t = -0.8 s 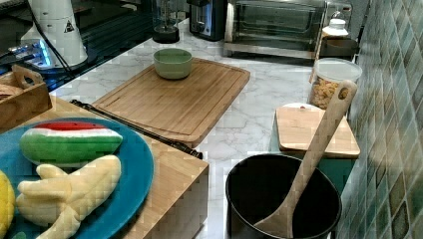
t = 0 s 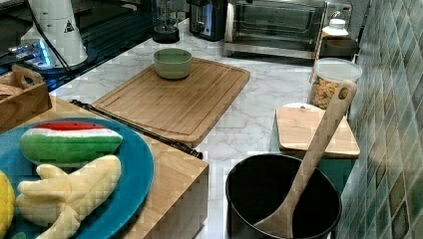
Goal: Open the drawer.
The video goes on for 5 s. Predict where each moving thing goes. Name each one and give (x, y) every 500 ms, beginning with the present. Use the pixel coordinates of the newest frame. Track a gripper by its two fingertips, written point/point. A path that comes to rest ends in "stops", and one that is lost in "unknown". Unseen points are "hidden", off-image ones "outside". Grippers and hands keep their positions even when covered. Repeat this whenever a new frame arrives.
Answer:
wooden drawer with black handle: (79, 187) (79, 187) (79, 187) (79, 187) (79, 187) (79, 187) (79, 187) (79, 187) (79, 187) (84, 184) (91, 178)
robot gripper: outside outside outside (151, 89)/(186, 78) (145, 110)/(179, 98) (140, 121)/(174, 108) (133, 129)/(169, 114) (141, 137)/(178, 124) (134, 143)/(169, 131) (134, 141)/(170, 129) (140, 134)/(178, 122)

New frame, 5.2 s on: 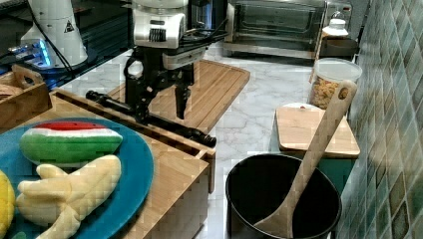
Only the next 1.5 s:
wooden drawer with black handle: (94, 176) (115, 158) (135, 141) (155, 124)
robot gripper: (143, 131)/(180, 119) (158, 118)/(193, 108) (173, 106)/(206, 97) (187, 94)/(219, 87)

